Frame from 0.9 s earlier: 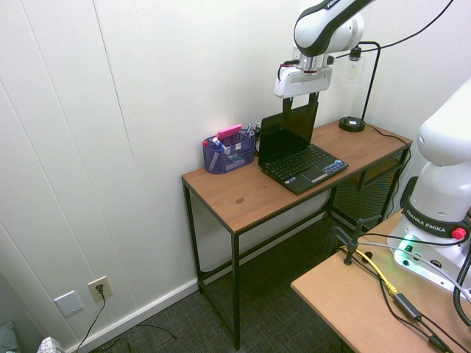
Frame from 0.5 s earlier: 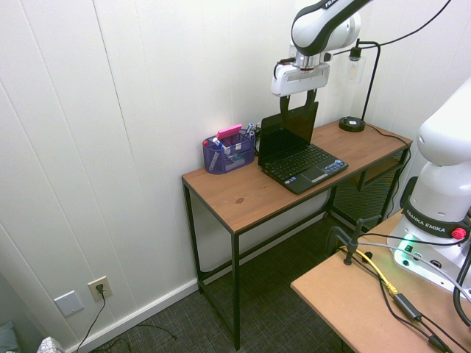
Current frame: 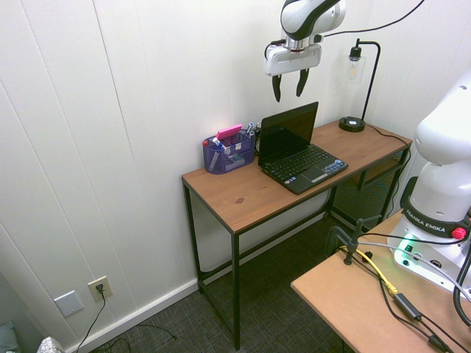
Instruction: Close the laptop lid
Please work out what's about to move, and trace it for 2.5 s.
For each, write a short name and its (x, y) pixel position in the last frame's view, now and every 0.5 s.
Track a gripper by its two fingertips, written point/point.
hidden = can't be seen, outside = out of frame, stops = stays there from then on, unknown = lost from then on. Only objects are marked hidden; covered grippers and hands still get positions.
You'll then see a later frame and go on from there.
black laptop: (299, 150) (299, 150) (299, 150) (299, 150) (301, 154) (304, 163)
robot gripper: (278, 101)/(298, 96) (277, 105)/(290, 102) (280, 111)/(289, 109) (285, 117)/(287, 116) (296, 127)/(298, 126) (305, 147)/(307, 147)

